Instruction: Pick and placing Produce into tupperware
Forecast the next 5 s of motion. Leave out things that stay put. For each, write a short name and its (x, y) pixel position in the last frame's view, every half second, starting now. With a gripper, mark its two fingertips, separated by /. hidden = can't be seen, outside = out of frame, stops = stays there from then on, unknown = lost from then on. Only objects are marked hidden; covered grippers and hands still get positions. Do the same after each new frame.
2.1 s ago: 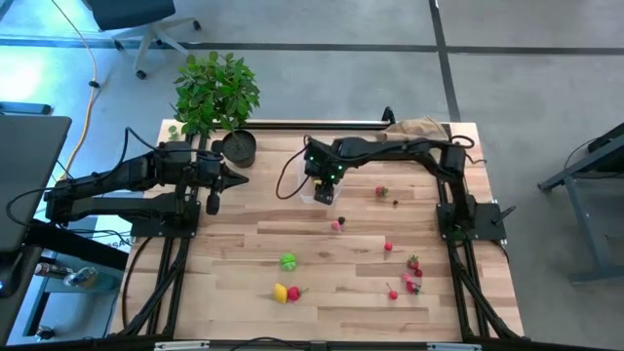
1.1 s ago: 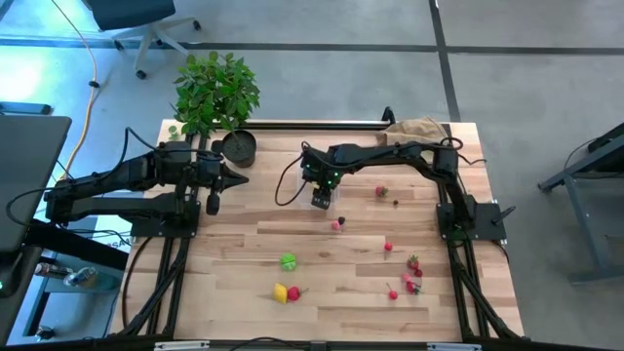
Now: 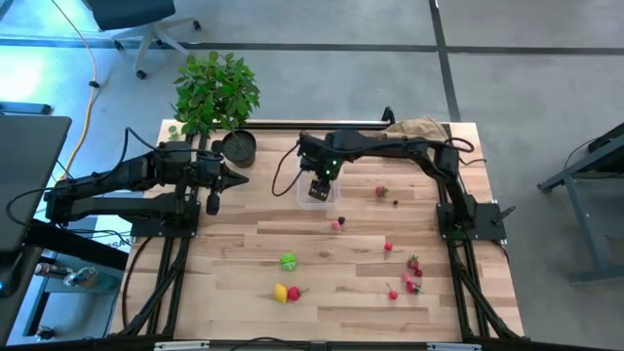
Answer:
robot's right gripper: (317, 190)/(321, 179) (338, 175)/(346, 165) (374, 186)/(384, 178) (375, 191)/(387, 184) (375, 193)/(387, 185) (373, 196)/(385, 189) (374, 197)/(385, 188) (376, 195)/(382, 190) (373, 192)/(378, 189) (345, 156)/(349, 152) (315, 174)/(318, 168)

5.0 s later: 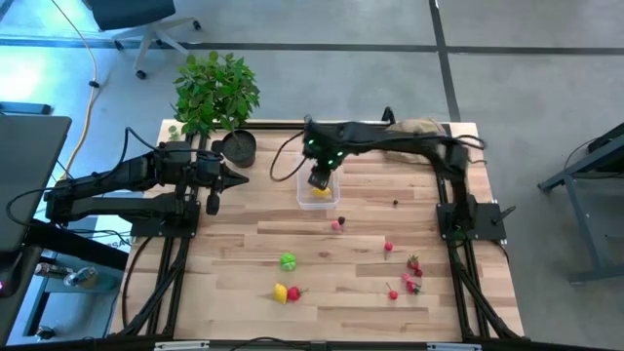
robot's right gripper: (314, 177)/(317, 171) (310, 187)/(312, 181) (310, 191)/(313, 182) (311, 189)/(315, 179) (316, 172)/(321, 162) (332, 178)/(339, 169) (365, 188)/(374, 183) (388, 203)/(398, 202) (392, 202)/(402, 201) (388, 205)/(398, 203) (389, 202)/(397, 202)

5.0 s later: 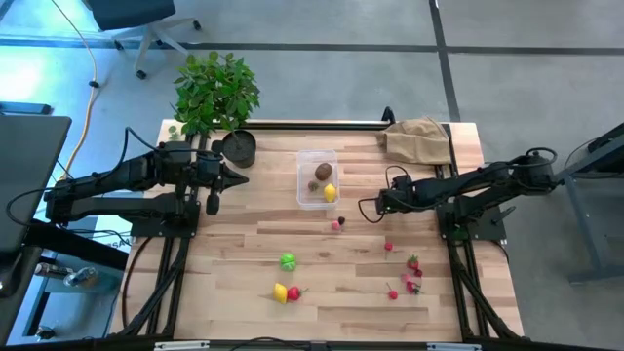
robot's right gripper: (389, 203)/(397, 202) (390, 202)/(395, 201) (386, 201)/(390, 201) (369, 189)/(372, 189) (345, 161)/(348, 159) (321, 179)/(323, 176) (318, 183)/(320, 181) (319, 184)/(322, 179) (321, 172)/(325, 166) (363, 187)/(369, 181) (379, 222)/(386, 219)

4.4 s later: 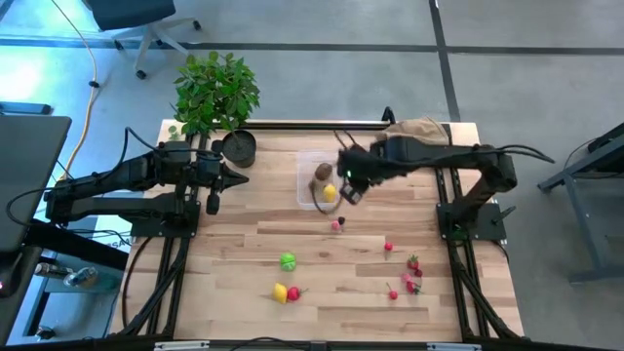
robot's right gripper: (356, 181)/(362, 175) (375, 216)/(382, 212) (385, 236)/(392, 234) (384, 246)/(394, 245) (381, 246)/(395, 246) (380, 247)/(393, 247) (384, 247)/(392, 247) (377, 245)/(382, 244) (332, 201)/(337, 198) (316, 140)/(320, 136) (312, 183)/(315, 179)

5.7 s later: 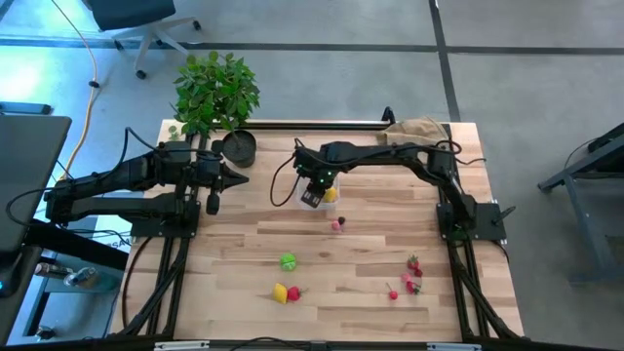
robot's right gripper: (313, 194)/(316, 190) (315, 196)/(318, 190) (316, 195)/(320, 187) (348, 180)/(354, 172) (391, 218)/(399, 210) (418, 265)/(426, 259) (413, 260)/(420, 255) (409, 267)/(416, 262) stops

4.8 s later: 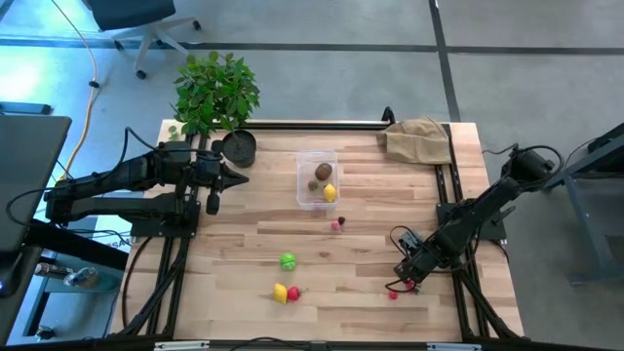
red strawberry with green leaves: hidden hidden hidden (334, 166) (314, 155) hidden hidden hidden hidden (318, 193) (318, 193)
robot's right gripper: (406, 269)/(413, 264) (402, 267)/(407, 263) (361, 236)/(365, 230) (331, 151)/(337, 146) (308, 176)/(313, 172) (312, 192)/(316, 187) (317, 195)/(321, 190) (317, 196)/(321, 189) (317, 195)/(321, 188) (330, 185)/(335, 177) (379, 209)/(385, 200)

